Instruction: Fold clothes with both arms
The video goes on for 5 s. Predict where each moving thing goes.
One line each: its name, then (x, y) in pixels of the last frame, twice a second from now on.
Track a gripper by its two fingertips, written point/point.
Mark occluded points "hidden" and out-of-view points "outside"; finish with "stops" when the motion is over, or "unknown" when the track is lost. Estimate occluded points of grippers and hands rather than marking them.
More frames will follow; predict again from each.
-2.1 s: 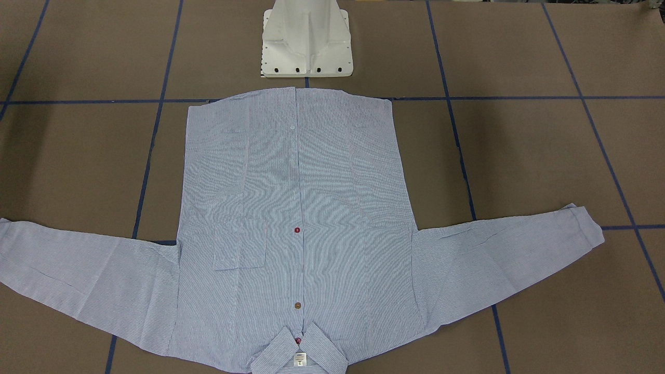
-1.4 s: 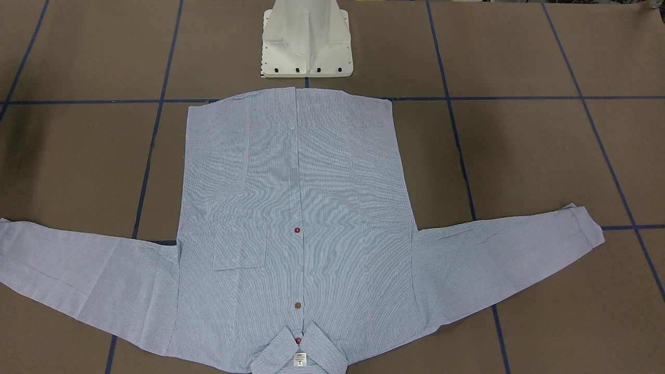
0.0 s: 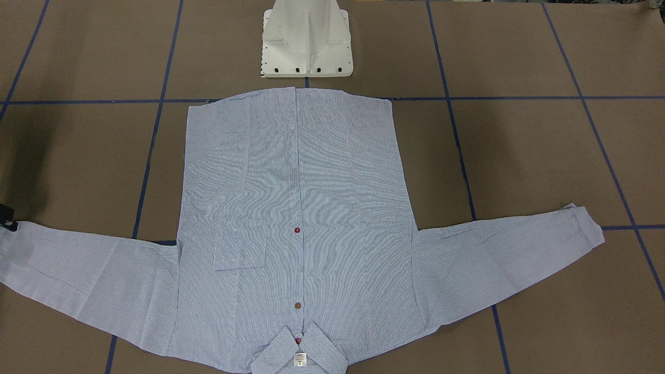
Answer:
light blue striped shirt: (297, 243) (297, 243) (294, 242) (293, 241) (299, 241) (305, 240) (311, 239) (316, 237) stops
robot's right gripper: (16, 229)/outside (13, 228)/outside (10, 229)/outside outside outside (19, 255)/(17, 256) (135, 258)/(134, 259) (238, 252)/(237, 253) (284, 258)/(283, 259) (324, 260)/(322, 262) (374, 239)/(342, 256)

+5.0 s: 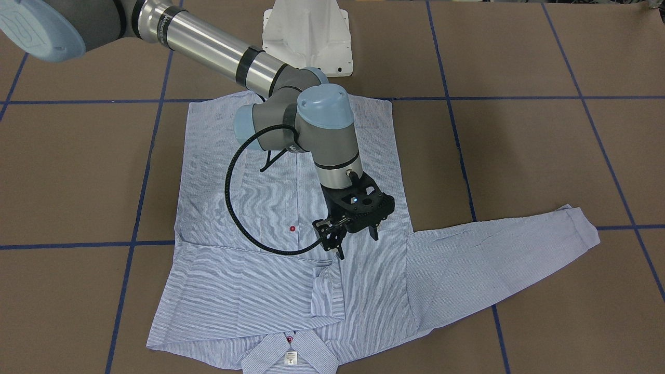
robot's left gripper: outside outside outside outside outside outside outside outside outside outside outside/(656, 199)
robot's right gripper: (373, 240)/(342, 257) (366, 244)/(328, 261) (339, 270)/(298, 277) (327, 281)/(288, 284) (340, 279)/(300, 282) (348, 273)/(309, 277) (355, 275)/(317, 280) (379, 272)/(339, 279) (427, 247)/(386, 258) (437, 220)/(393, 230) (364, 206)/(317, 209)

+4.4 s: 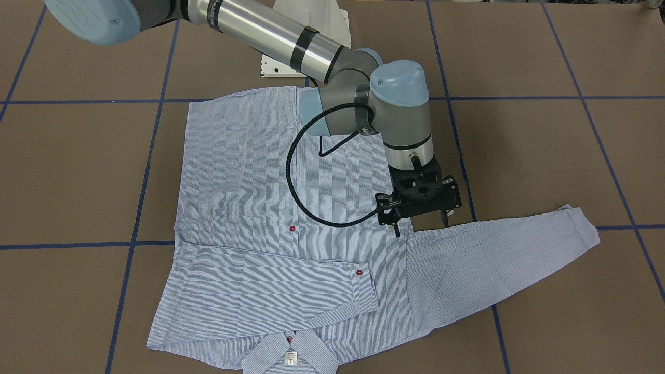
robot's left gripper: outside outside/(663, 195) (650, 213)/(615, 217) (626, 224)/(594, 230) (603, 231)/(576, 236) (598, 232)/(573, 235) (599, 230)/(575, 233) (602, 231)/(580, 235) (607, 233)/(587, 236) stops
robot's right gripper: (443, 224)/(399, 235) (379, 208)/(332, 213) (288, 190)/(237, 191) (217, 175)/(164, 181) stops

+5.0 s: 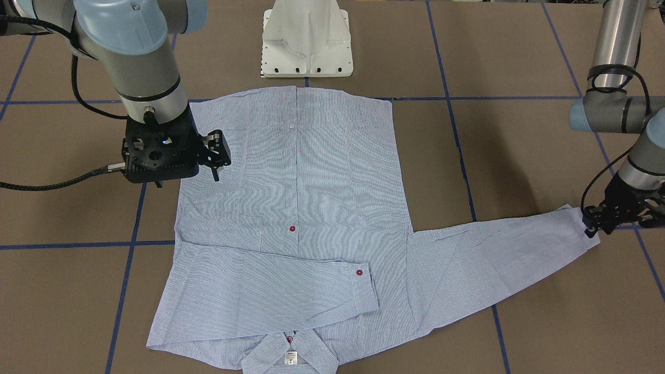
robot's left gripper: (605, 232)/(588, 236) (604, 232)/(589, 235) (603, 232)/(589, 235) (601, 233)/(589, 235) (600, 233)/(588, 235) (598, 233)/(589, 235) (597, 234)/(589, 235) (594, 235)/(592, 235) (595, 236)/(595, 236) (621, 235)/(620, 235) (584, 248)/(584, 248)
robot's right gripper: (215, 177)/(163, 183) (215, 177)/(163, 183) (214, 178)/(162, 184) (212, 178)/(161, 184) (211, 179)/(159, 185) (210, 179)/(159, 185) (210, 179)/(158, 185) (208, 180)/(156, 185) (207, 179)/(156, 185) (194, 170)/(142, 176) (150, 161)/(97, 165)

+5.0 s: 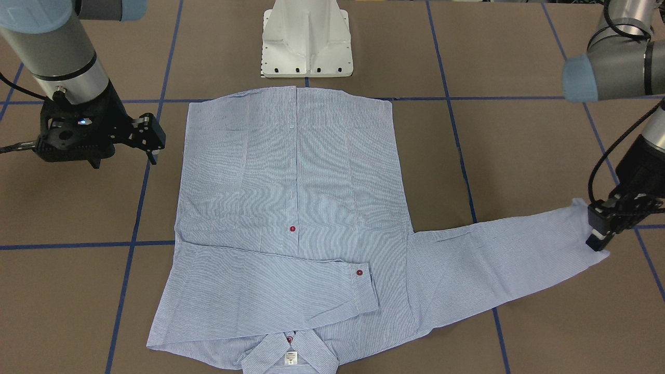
light blue striped shirt: (321, 236) (309, 235) (298, 233) (291, 233) stops
robot's left gripper: (591, 247)/(591, 247) (451, 248)/(451, 248) (343, 255)/(343, 255) (296, 243)/(295, 244) (273, 242)/(272, 242) (256, 249)/(256, 250) (239, 234)/(239, 234) (221, 212)/(207, 213) (283, 251)/(248, 254) (381, 325)/(344, 338) (436, 346)/(401, 364)
robot's right gripper: (153, 161)/(101, 165) (112, 161)/(58, 166) (101, 161)/(48, 167) (98, 164)/(45, 169) (96, 166)/(43, 170) (95, 168)/(42, 172) (94, 170)/(41, 174) (95, 170)/(42, 174) (97, 171)/(44, 176) (101, 173)/(47, 179) (106, 175)/(54, 182)

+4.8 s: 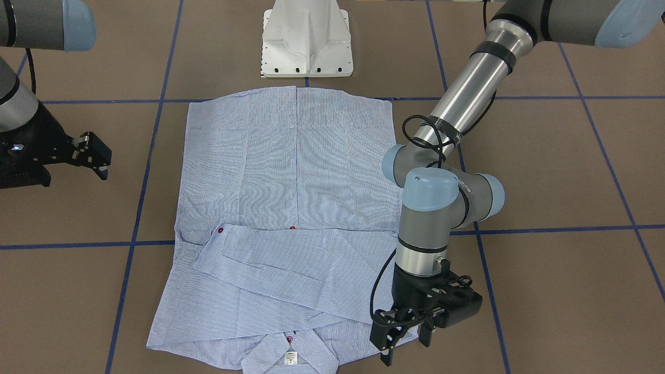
light blue striped shirt: (289, 232) (289, 232) (289, 232) (289, 232) (289, 232) (291, 233) (297, 237) (302, 241) stops
robot's left gripper: (423, 345)/(386, 361) (434, 335)/(401, 350) (420, 324)/(391, 335) (430, 333)/(405, 343) (429, 334)/(407, 343) (422, 332)/(405, 339) (420, 339)/(419, 339) (439, 345)/(438, 345) (446, 347)/(433, 353) (455, 300)/(419, 309) (468, 232)/(433, 234)
robot's right gripper: (104, 176)/(51, 182) (108, 175)/(56, 182) (107, 180)/(56, 186) (108, 181)/(57, 187) (107, 183)/(56, 188) (106, 184)/(55, 189) (106, 184)/(55, 190) (106, 186)/(55, 192) (107, 185)/(57, 191) (131, 167)/(87, 174) (170, 142)/(133, 149)

